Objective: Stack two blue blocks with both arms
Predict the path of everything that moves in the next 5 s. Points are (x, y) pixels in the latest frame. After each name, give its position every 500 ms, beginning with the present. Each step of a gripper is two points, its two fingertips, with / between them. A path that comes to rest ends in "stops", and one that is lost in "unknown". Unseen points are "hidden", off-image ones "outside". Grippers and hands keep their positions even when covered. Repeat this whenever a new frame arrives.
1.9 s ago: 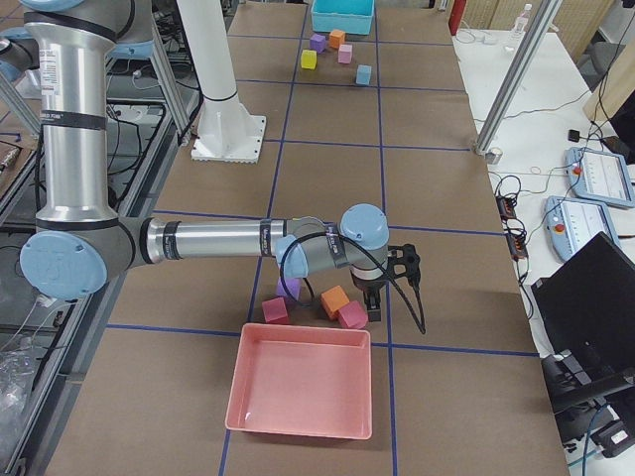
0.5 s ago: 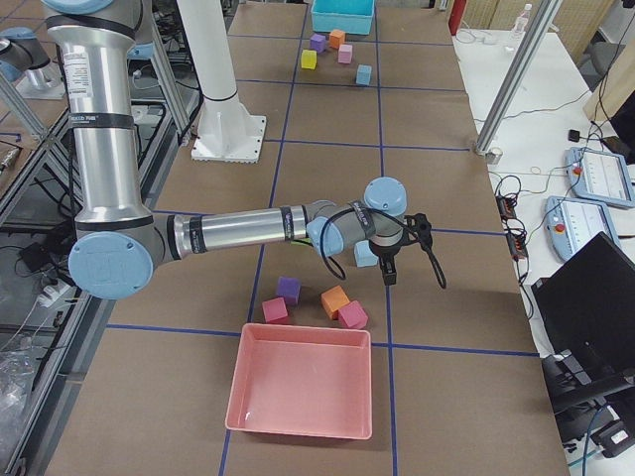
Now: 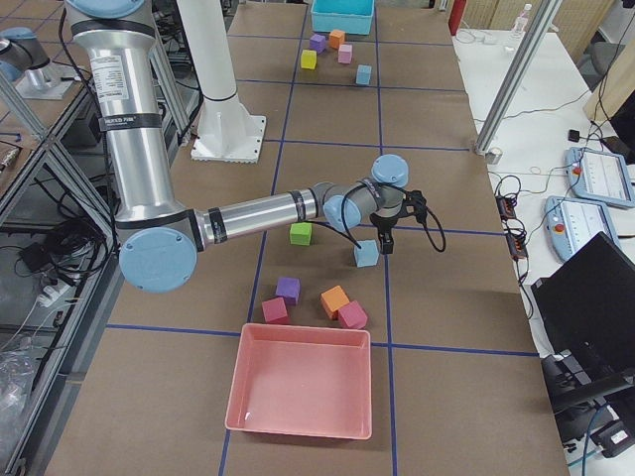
light blue block: (366, 254) (366, 254) (366, 254) (366, 254) (366, 254) (365, 254) (371, 228) (377, 198) (364, 176) (347, 159) (339, 154)
robot's left gripper: outside outside outside outside outside outside outside outside/(391, 7) (389, 22)/(393, 33) (382, 41)/(387, 52) (376, 51)/(380, 63)
robot's right gripper: (376, 225)/(382, 250) (373, 231)/(379, 255) (373, 236)/(380, 259) (370, 241)/(378, 264) (367, 242)/(375, 263) (367, 245)/(372, 259) (373, 230)/(378, 243) (381, 192)/(384, 204) (364, 165)/(365, 176) (348, 151)/(347, 161) (334, 140)/(333, 149)

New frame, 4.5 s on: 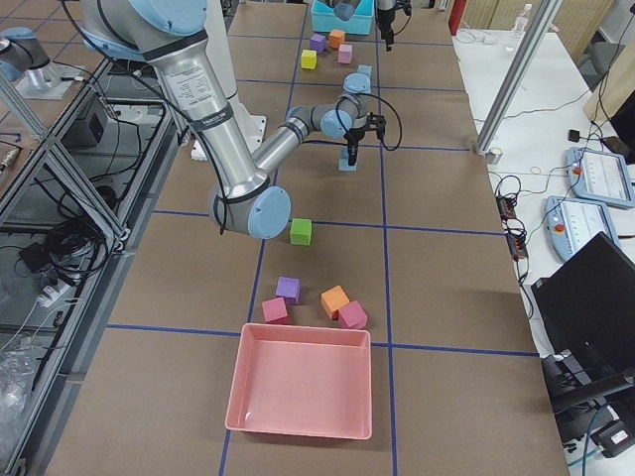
light blue block: (347, 160) (340, 154) (333, 149) (327, 143) (327, 139) (327, 140) (327, 141) (327, 141) (327, 141) hidden hidden
light blue block: (363, 74) (363, 74) (363, 74) (363, 74) (363, 74) (363, 74) (363, 74) (363, 74) (362, 76) (357, 84) (351, 92)
robot's left gripper: (383, 40)/(388, 51) (376, 50)/(381, 62) (375, 53)/(376, 66) (375, 54)/(374, 66) (375, 54)/(374, 67) (375, 55)/(373, 67) (370, 60)/(367, 72) (365, 66)/(362, 78) (364, 69)/(362, 80) (366, 74)/(364, 82) (359, 80)/(359, 88)
robot's right gripper: (349, 152)/(349, 163) (335, 140)/(334, 150) (332, 140)/(330, 150) (331, 139)/(329, 148) (331, 135)/(330, 143) (335, 129)/(333, 145) (343, 121)/(341, 137) (345, 121)/(343, 138) (349, 122)/(347, 139) (362, 135)/(362, 154) (378, 159)/(382, 180)

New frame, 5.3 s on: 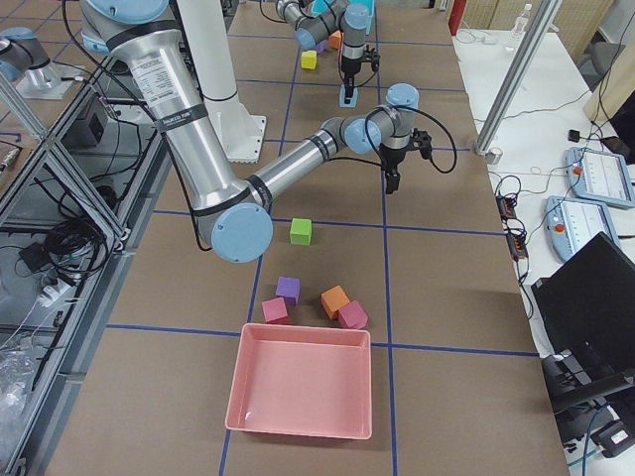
light blue block: (348, 96) (338, 112) (331, 122) stops
robot's left gripper: (348, 93)/(348, 101) (331, 111)/(331, 120) (330, 118)/(330, 128) (331, 120)/(330, 130) (329, 123)/(328, 133) (328, 122)/(328, 133) (334, 112)/(332, 127) (361, 75)/(360, 88) (395, 17)/(392, 28) outside outside
robot's right gripper: (384, 170)/(388, 192) (389, 182)/(395, 204) (390, 183)/(395, 205) (390, 183)/(395, 205) (389, 183)/(395, 205) (390, 183)/(395, 205) (390, 183)/(395, 205) (390, 185)/(395, 207) (406, 200)/(412, 224) (433, 242)/(442, 271) (435, 259)/(445, 290)

